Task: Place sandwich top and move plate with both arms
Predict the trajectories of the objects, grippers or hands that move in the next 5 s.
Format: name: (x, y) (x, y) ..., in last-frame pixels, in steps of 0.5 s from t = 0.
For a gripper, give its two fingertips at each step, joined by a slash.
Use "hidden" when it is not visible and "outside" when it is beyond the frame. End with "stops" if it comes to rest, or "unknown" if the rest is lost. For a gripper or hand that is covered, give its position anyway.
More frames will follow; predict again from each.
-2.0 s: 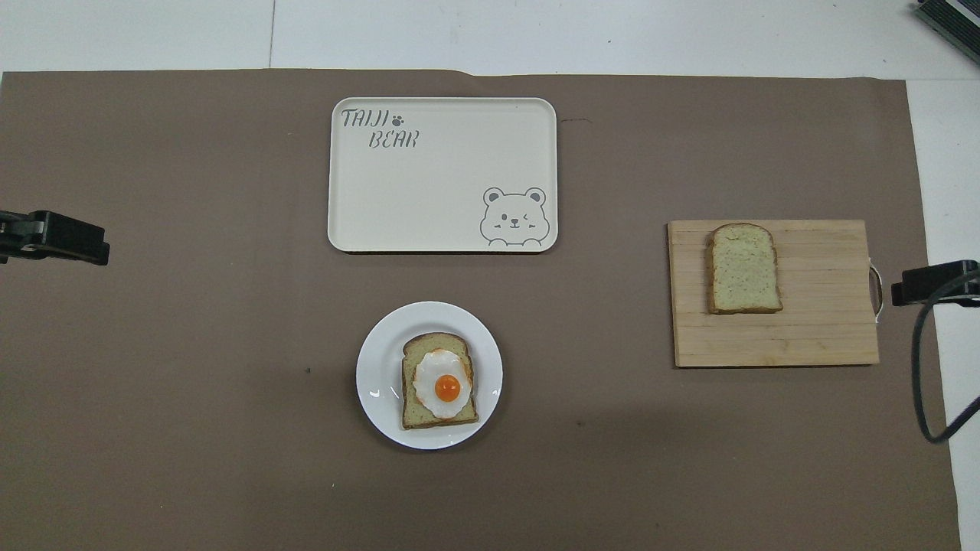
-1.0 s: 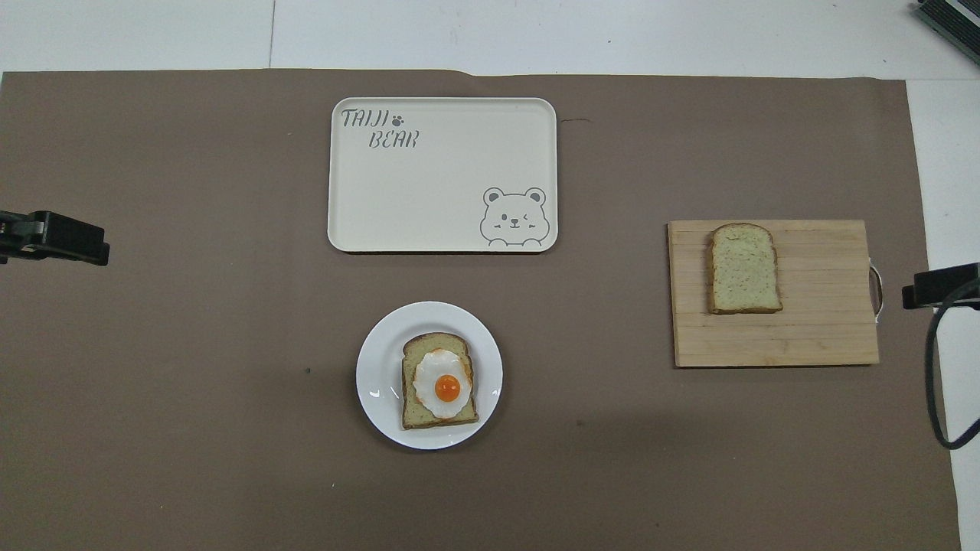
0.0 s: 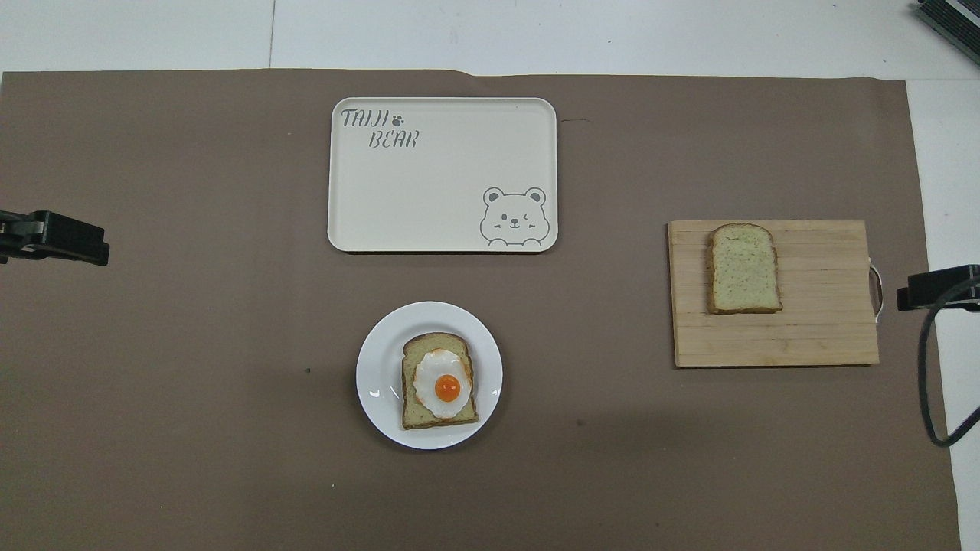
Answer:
robot's left gripper: (101, 253)/(7, 252) (101, 253)/(7, 252) (101, 253)/(7, 252) (101, 253)/(7, 252) (101, 253)/(7, 252) (101, 253)/(7, 252) (101, 253)/(7, 252) (101, 253)/(7, 252) (67, 251)/outside (23, 257)/outside (24, 257)/outside
robot's right gripper: outside/(905, 299) outside/(904, 296) outside/(900, 298) outside/(898, 297) (931, 267)/(852, 265) (855, 230)/(791, 233) (822, 232)/(768, 235) (791, 249)/(744, 250) (786, 258)/(744, 259) (769, 258)/(751, 258) (763, 256)/(759, 256)

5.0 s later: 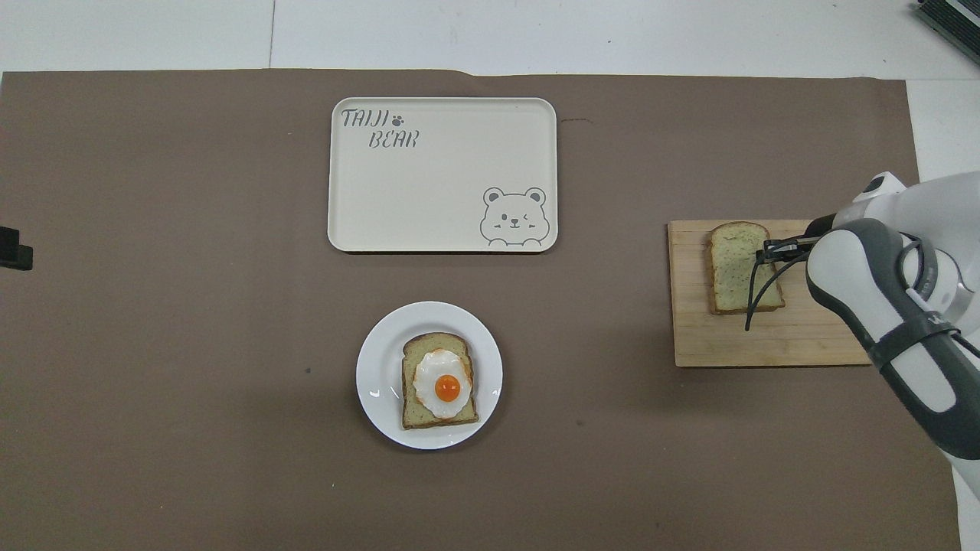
plain bread slice: (744, 268) (738, 266) (710, 254) (650, 253) (578, 274) (509, 307) (455, 347) (424, 376) (412, 377) (412, 379) (417, 384)
robot's left gripper: (24, 257)/outside (24, 257)/outside (24, 257)/outside (24, 257)/outside (24, 257)/outside (24, 257)/outside (24, 259)/outside (41, 260)/outside (46, 266)/outside (60, 281)/outside (90, 291)/(4, 295)
robot's right gripper: (763, 256)/(759, 256) (758, 249)/(754, 250) (741, 240)/(737, 241) (678, 243)/(674, 242) (606, 260)/(601, 260) (538, 293)/(532, 293) (483, 330)/(478, 331) (457, 358)/(452, 358) (446, 362)/(440, 361) (445, 367)/(440, 366) (446, 372)/(441, 373)

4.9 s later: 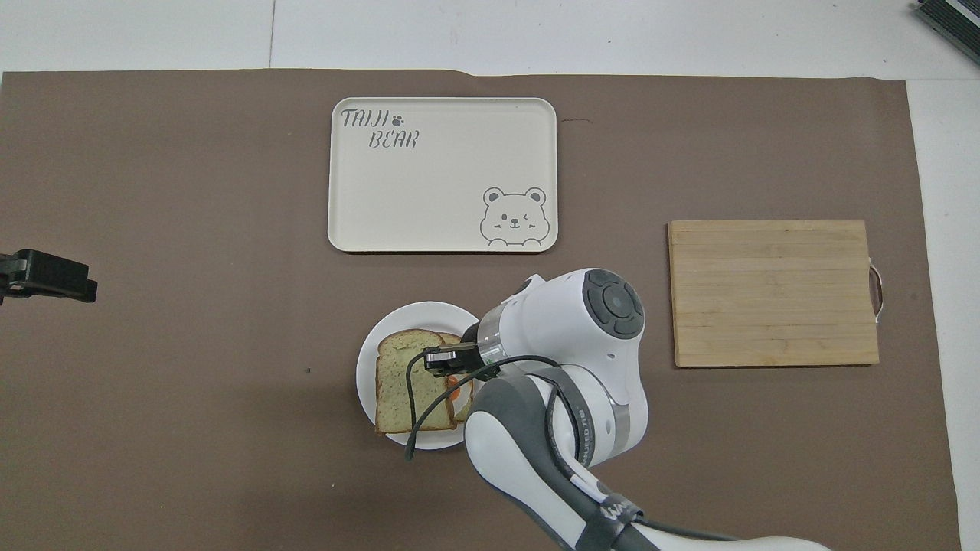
plain bread slice: (413, 381) (429, 392) stops
robot's left gripper: (89, 290)/(2, 294) (130, 291)/(54, 293) (159, 290)/(96, 292) (158, 297)/(101, 296) (184, 305)/(135, 304) (231, 319)/(187, 318) (310, 333)/(268, 331) (352, 349)/(313, 352) (364, 370)/(331, 371) (375, 381)/(350, 379) (377, 380)/(369, 379)
robot's right gripper: (443, 368)/(438, 369) (455, 378)/(450, 379) (460, 378)/(455, 379) (477, 370)/(444, 372) (516, 335)/(464, 337) (586, 293)/(532, 296) (655, 267)/(597, 272) (688, 274)/(622, 278) (754, 273)/(682, 273) (771, 266)/(696, 267) (843, 274)/(759, 272)

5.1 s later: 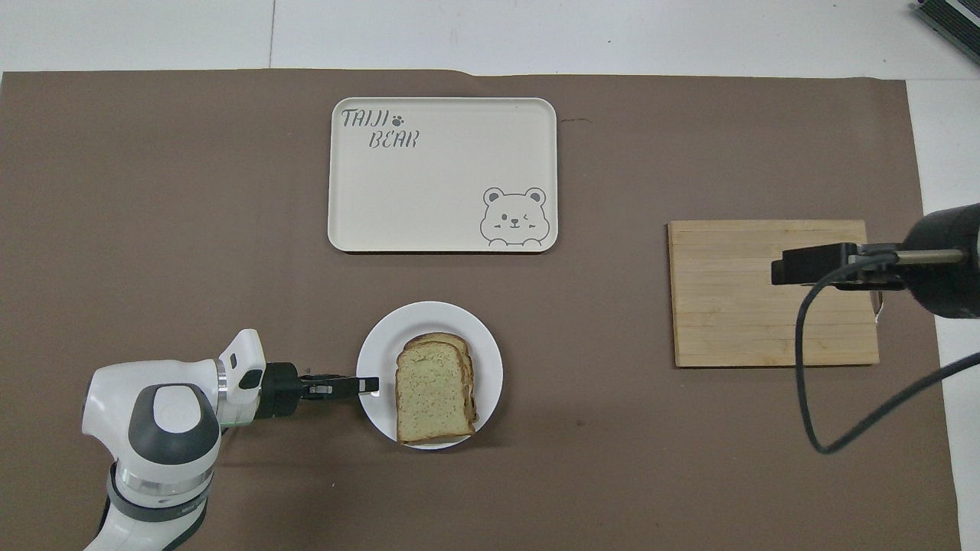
plain bread slice: (433, 393) (438, 395) (439, 398) (438, 399) (430, 388) (425, 342) (416, 290) (402, 251) (409, 210) (422, 186) (435, 189)
round white plate: (429, 375) (433, 377) (434, 378) (432, 378) (425, 367) (419, 319) (409, 270) (393, 233) (401, 193) (417, 170) (431, 171)
bread slice with fried egg: (439, 381) (444, 383) (445, 384) (444, 384) (438, 373) (431, 325) (422, 276) (407, 239) (414, 200) (428, 177) (442, 178)
robot's left gripper: (378, 380)/(370, 379) (385, 387)/(379, 387) (383, 389)/(383, 389) (379, 388)/(378, 388) (372, 381)/(371, 381) (365, 338)/(365, 339) (354, 291)/(353, 292) (333, 255)/(332, 256) (348, 213)/(347, 214) (364, 183)/(363, 183) (377, 187)/(377, 188)
robot's right gripper: (863, 277)/(779, 272) (946, 296)/(861, 281) outside/(921, 283) outside/(927, 279) outside/(908, 278) stops

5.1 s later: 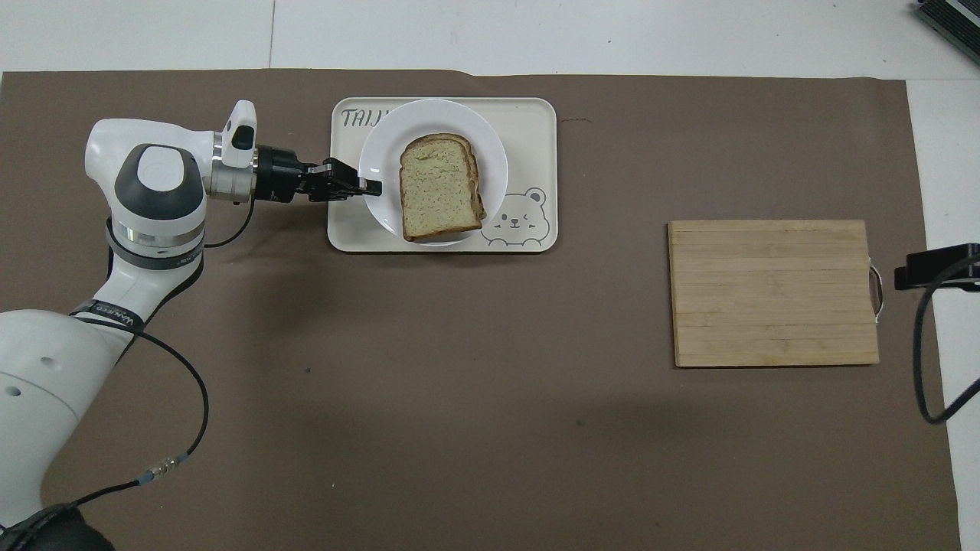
robot's left gripper: (380, 187)/(379, 187) (382, 194)/(382, 195) (386, 188)/(379, 194) (379, 173)/(361, 193) (347, 166)/(323, 188) (297, 171)/(255, 186) (222, 183)/(164, 192) (158, 209)/(83, 210) (128, 236)/(44, 238) (101, 252)/(9, 253) (100, 254)/(8, 255)

